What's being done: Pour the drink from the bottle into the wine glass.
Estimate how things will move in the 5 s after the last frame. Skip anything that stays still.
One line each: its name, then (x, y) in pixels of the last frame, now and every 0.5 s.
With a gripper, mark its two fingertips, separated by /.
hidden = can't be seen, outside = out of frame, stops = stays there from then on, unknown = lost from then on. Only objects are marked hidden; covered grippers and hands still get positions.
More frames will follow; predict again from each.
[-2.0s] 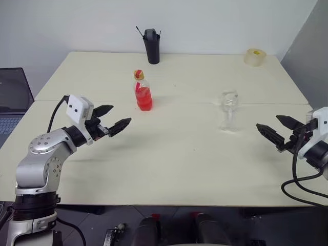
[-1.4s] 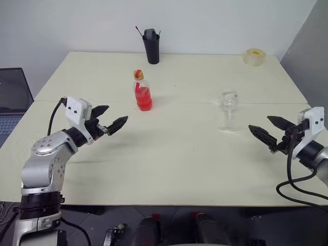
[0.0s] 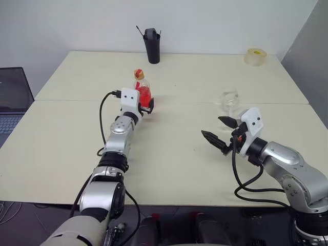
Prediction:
plastic bottle of red drink: (143, 93) (143, 93) (146, 93) (150, 95) (169, 109) (181, 122) (192, 134) (195, 139) stops
yellow bottle cap with red tape: (139, 74) (139, 74) (142, 74) (146, 75) (169, 92) (183, 103) (197, 114) (200, 120) stops
left gripper: (134, 96)/(153, 97) (135, 92)/(155, 93) (139, 90)/(153, 91) (143, 90)/(156, 92) (165, 103)/(177, 111) (179, 114)/(188, 125) (193, 125)/(200, 139) (197, 130)/(203, 145) stops
right gripper: (201, 131)/(218, 117) (202, 131)/(219, 117) (202, 131)/(219, 117) (202, 129)/(220, 116) (209, 127)/(227, 114) (199, 124)/(218, 109) (190, 120)/(209, 104) (190, 120)/(209, 105) (190, 122)/(207, 109) (191, 121)/(204, 113) (192, 123)/(202, 115)

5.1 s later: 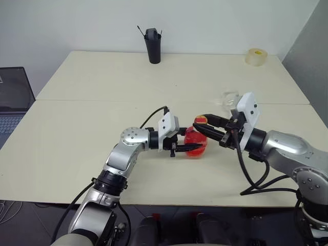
plastic bottle of red drink: (196, 140) (199, 144) (199, 144) (200, 143) (201, 141) (200, 141) (200, 141) (204, 139) (202, 140) (205, 140) (210, 138)
yellow bottle cap with red tape: (201, 120) (204, 126) (204, 127) (206, 125) (207, 124) (206, 124) (207, 123) (206, 124) (208, 126) (211, 124) (216, 121)
left gripper: (198, 131)/(203, 146) (200, 135)/(206, 149) (200, 136)/(206, 150) (202, 135)/(207, 148) (202, 134)/(207, 146) (201, 133)/(207, 146) (201, 133)/(207, 146) (201, 131)/(206, 142) (201, 133)/(206, 143) (204, 133)/(208, 143) (208, 131)/(213, 141)
right gripper: (193, 124)/(202, 115) (197, 131)/(204, 116) (199, 133)/(206, 110) (197, 122)/(215, 104) (193, 121)/(216, 109) (191, 123)/(212, 114) (198, 122)/(208, 118) (199, 127)/(203, 117) (204, 130)/(203, 119) (205, 118)/(215, 94) (200, 117)/(219, 100)

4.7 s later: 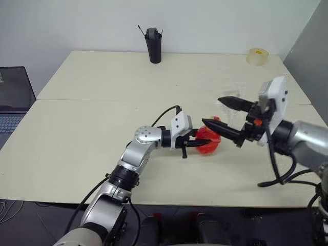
right gripper: (201, 119)/(217, 99) (199, 116)/(221, 101) (203, 119)/(224, 105) (207, 122)/(228, 110) (207, 122)/(228, 110) (201, 116)/(222, 103) (199, 112)/(220, 100) (200, 116)/(221, 103) (202, 121)/(222, 106) (199, 113)/(219, 100) (201, 115)/(222, 103)

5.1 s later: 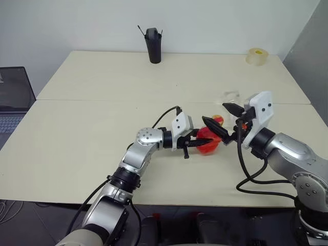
yellow bottle cap with red tape: (217, 120) (217, 120) (216, 120) (217, 119) (218, 119) (218, 120) (218, 120) (217, 119) (218, 119) (218, 119) (224, 116)
right gripper: (202, 116)/(222, 104) (219, 126)/(239, 112) (204, 125)/(223, 109) (199, 116)/(219, 102) (204, 119)/(223, 106) (205, 120)/(224, 108) (203, 119)/(222, 106) (200, 117)/(220, 104) (204, 118)/(220, 107) (207, 119)/(216, 112) (213, 115)/(221, 109)

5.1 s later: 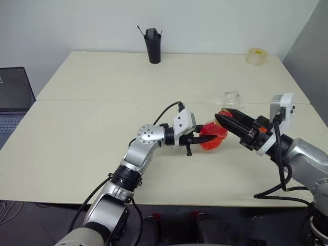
plastic bottle of red drink: (214, 133) (208, 139) (211, 134) (213, 130) (212, 131) (179, 106) (150, 99) (128, 98) (124, 100) stops
yellow bottle cap with red tape: (225, 115) (247, 97) (271, 130) (289, 158) (286, 159) hidden hidden (286, 159) stops
left gripper: (212, 127)/(218, 136) (206, 134)/(212, 142) (208, 129)/(214, 137) (210, 125)/(216, 133) (209, 126)/(215, 133) (173, 101)/(182, 107) (142, 97)/(152, 98) (121, 97)/(131, 97) (116, 99)/(130, 100) (113, 102)/(132, 103) (124, 110)/(144, 114)
right gripper: (215, 114)/(222, 109) (237, 93)/(245, 92) (265, 127)/(272, 126) (287, 156)/(293, 154) (279, 136)/(305, 135) (213, 130)/(232, 113) (188, 124)/(205, 108) (180, 122)/(196, 106) (178, 123)/(194, 107) (177, 124)/(193, 108) (186, 121)/(203, 106)

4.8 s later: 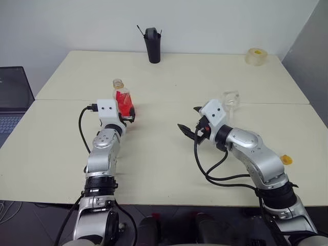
clear wine glass: (230, 109) (230, 109) (230, 109) (230, 109) (234, 108) (234, 76) (223, 77) (210, 89) (201, 99) (210, 108) (208, 105)
left gripper: (111, 106)/(133, 107) (144, 117)/(162, 126) (170, 119)/(185, 134) (180, 111)/(195, 127) (180, 110)/(194, 127) (172, 108)/(188, 122) (168, 107)/(184, 120) (164, 105)/(181, 117) stops
right gripper: (177, 124)/(193, 108) (200, 117)/(218, 103) (218, 110)/(237, 101) (226, 108)/(244, 104) (230, 108)/(238, 106) (229, 86)/(234, 84) (219, 88)/(225, 86) (207, 97)/(213, 96) (199, 106)/(206, 105) (206, 116)/(212, 114) (200, 114)/(212, 111)

